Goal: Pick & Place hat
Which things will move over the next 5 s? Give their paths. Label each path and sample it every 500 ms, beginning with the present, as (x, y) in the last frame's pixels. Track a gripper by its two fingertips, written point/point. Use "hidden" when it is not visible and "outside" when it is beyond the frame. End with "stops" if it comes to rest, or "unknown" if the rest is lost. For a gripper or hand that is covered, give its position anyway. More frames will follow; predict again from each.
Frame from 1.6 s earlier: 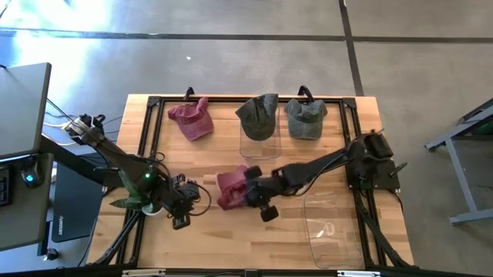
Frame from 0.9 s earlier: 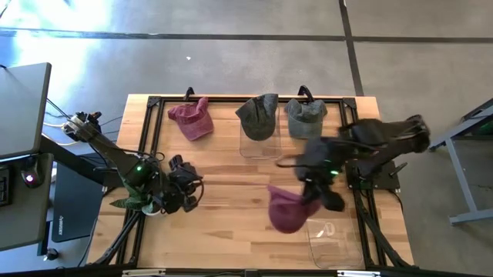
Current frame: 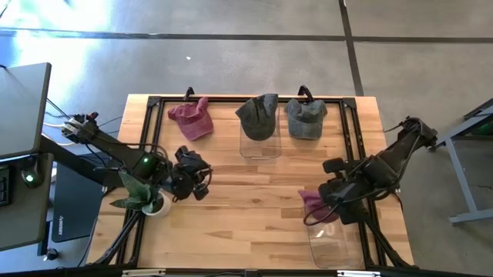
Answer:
robot's left gripper: (211, 166)/(213, 169) (212, 167)/(214, 170) (213, 167)/(215, 171) (216, 168)/(217, 171) (218, 174)/(220, 178) (218, 176)/(220, 180) (219, 177)/(220, 180) (223, 183)/(224, 186) stops
robot's right gripper: (329, 197)/(328, 195) (338, 197)/(337, 194) (335, 199)/(335, 188) (309, 187)/(310, 182) (309, 194)/(309, 194) (310, 195)/(310, 194) (311, 209)/(307, 197) (311, 217)/(309, 211) (314, 214)/(314, 213) (312, 214)/(307, 204) (321, 219)/(320, 218)

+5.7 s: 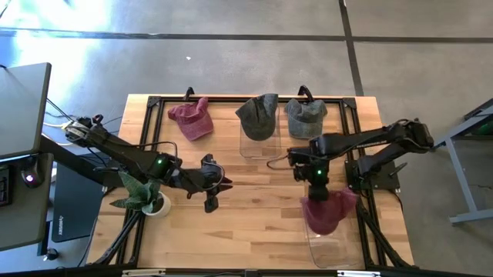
gray baseball cap: (305, 119) (305, 119) (305, 119) (305, 119) (305, 119) (305, 119) (305, 119) (305, 119) (305, 120) (305, 130) (305, 130)
robot's left gripper: (232, 182)/(233, 186) (232, 183)/(233, 187) (232, 182)/(233, 186) (232, 183)/(232, 187) (232, 183)/(233, 187) (232, 183)/(233, 187) (231, 185)/(231, 190) (221, 177)/(221, 181) (239, 140)/(240, 143) (239, 133)/(240, 137) (234, 139)/(235, 143)
robot's right gripper: (315, 201)/(315, 200) (308, 193)/(308, 187) (333, 186)/(334, 178) (324, 199)/(323, 193) (324, 204)/(324, 203) (317, 195)/(316, 190) (302, 168)/(305, 162) (303, 126)/(310, 123) (305, 113)/(312, 110) (304, 125)/(310, 123) (310, 115)/(320, 113)

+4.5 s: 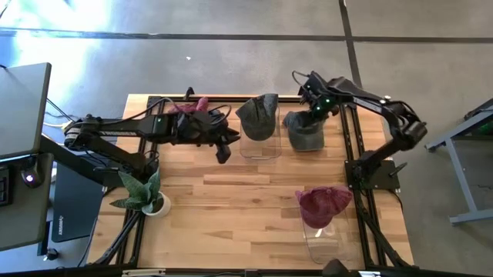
gray baseball cap: (305, 130) (305, 130) (305, 130) (303, 132) (307, 132) (315, 118) (289, 119) (271, 130) (259, 147) (252, 157) (256, 156)
robot's left gripper: (239, 133)/(240, 137) (234, 139)/(235, 143) (237, 136)/(238, 140) (238, 135)/(239, 138) (237, 137)/(238, 141) (249, 110)/(250, 114) (255, 91)/(259, 105) (267, 104)/(268, 119) (267, 129)/(266, 131) (255, 139)/(255, 139) (259, 147)/(259, 147)
robot's right gripper: (304, 125)/(310, 123) (310, 115)/(320, 113) (313, 114)/(321, 112) (312, 118)/(316, 117) (317, 119)/(317, 119) (317, 105)/(317, 105) (296, 103)/(296, 103) (282, 113)/(282, 113) (282, 117)/(282, 117) (292, 125)/(292, 119) (282, 128)/(279, 116)

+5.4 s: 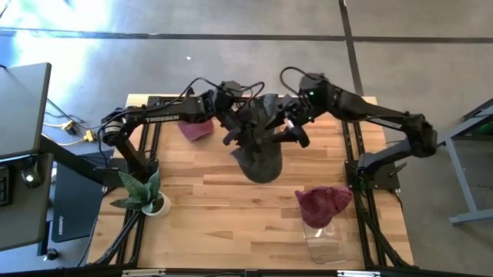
gray baseball cap: (258, 155) (267, 160) (276, 165) (275, 165) (271, 165) (267, 165) (265, 165) stops
robot's left gripper: (261, 152)/(261, 152) (262, 152)/(262, 152) (260, 146)/(255, 148) (270, 137)/(264, 145) (268, 142)/(264, 150) (253, 158)/(252, 158) (252, 153)/(252, 153) (254, 152)/(254, 152) stops
robot's right gripper: (270, 141)/(264, 130) (269, 157)/(263, 149) (279, 155)/(278, 155) (283, 152)/(283, 151) (286, 147)/(285, 146) (293, 155)/(292, 154) (292, 143)/(287, 137) (291, 156)/(284, 144) (288, 174)/(278, 165) (292, 177)/(289, 176) (287, 165)/(275, 157)

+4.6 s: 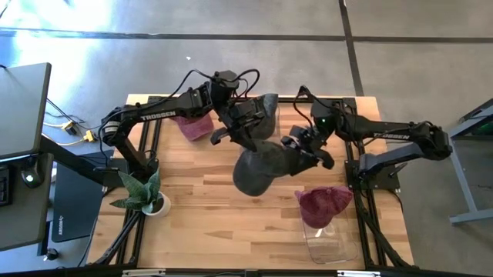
gray baseball cap: (261, 166) (262, 164) (262, 161) (260, 153) (258, 145) (258, 139) (259, 135) (260, 131) stops
robot's left gripper: (257, 151)/(257, 151) (257, 151)/(257, 151) (256, 150)/(256, 150) (239, 116)/(239, 116) (245, 126)/(244, 126) (246, 101)/(239, 108) (231, 83)/(227, 92) (235, 108)/(233, 118) (241, 120)/(240, 130) (236, 125)/(237, 134) (236, 121)/(239, 128)
robot's right gripper: (291, 175)/(286, 172) (286, 164)/(275, 157) (281, 158)/(280, 158) (275, 139)/(275, 139) (271, 140)/(271, 139) (269, 130)/(269, 130) (261, 125)/(261, 125) (257, 126)/(257, 125) (260, 114)/(258, 108) (275, 124)/(274, 111) (280, 120)/(280, 119)

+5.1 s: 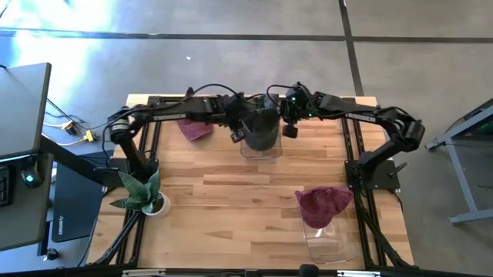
gray baseball cap: (260, 129) (260, 126) (260, 124) (260, 122) (260, 119) stops
maroon baseball cap: (193, 119) (193, 119) (193, 119) (193, 119) (193, 119) (193, 119) (196, 122) (202, 136) (209, 150) (216, 157) (223, 153)
robot's left gripper: (239, 117)/(241, 123) (237, 114)/(239, 116) (225, 120)/(226, 121) (231, 129)/(232, 130) (229, 127)/(230, 128) (200, 114)/(201, 115) (192, 122)/(197, 123) (206, 155)/(209, 158) (204, 133)/(209, 136) (200, 145)/(205, 149) (214, 146)/(215, 146)
robot's right gripper: (278, 117)/(279, 116) (285, 109)/(286, 109) (261, 121)/(261, 121) (259, 102)/(259, 102) (263, 107)/(263, 107) (271, 130)/(271, 130) (267, 129)/(267, 129) (265, 125)/(265, 125) (265, 125)/(265, 125) (264, 127)/(264, 127) (262, 128)/(262, 127)

